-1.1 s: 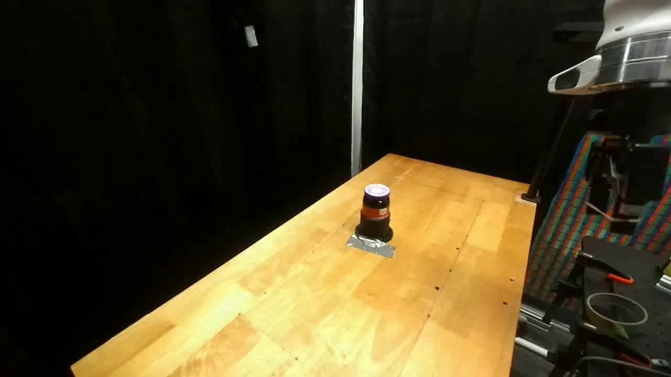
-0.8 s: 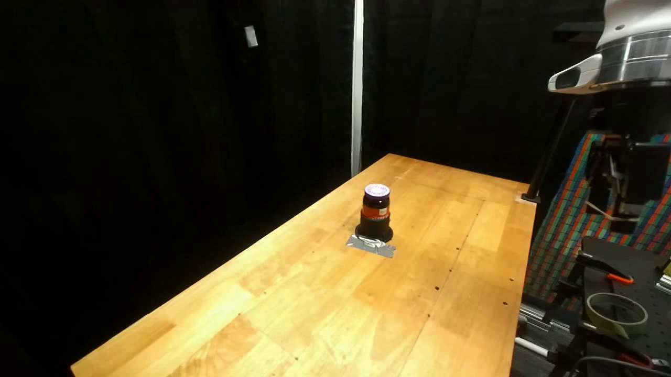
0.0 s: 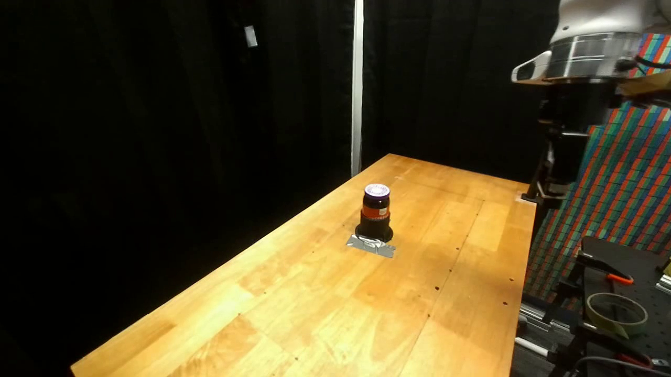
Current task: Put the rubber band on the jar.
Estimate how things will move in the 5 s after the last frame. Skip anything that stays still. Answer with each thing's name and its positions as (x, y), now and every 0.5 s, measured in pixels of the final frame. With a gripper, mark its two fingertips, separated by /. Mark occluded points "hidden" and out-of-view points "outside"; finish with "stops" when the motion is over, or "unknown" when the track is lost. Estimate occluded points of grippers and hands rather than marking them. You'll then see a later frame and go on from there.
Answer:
thin rubber band: (546, 194) (470, 176) (424, 179) (377, 182) (369, 189) (374, 195) (381, 199) (387, 202) (384, 203) (377, 201) (377, 201)
gripper: (544, 193)/(551, 208) (452, 163)/(441, 176) (397, 171)/(383, 184) (382, 179)/(367, 192) (376, 186)/(361, 199) (382, 193)/(367, 207) (390, 194)/(374, 206) (404, 206)/(388, 217) (403, 210)/(392, 216) (405, 211)/(404, 212) (395, 197)/(395, 197)

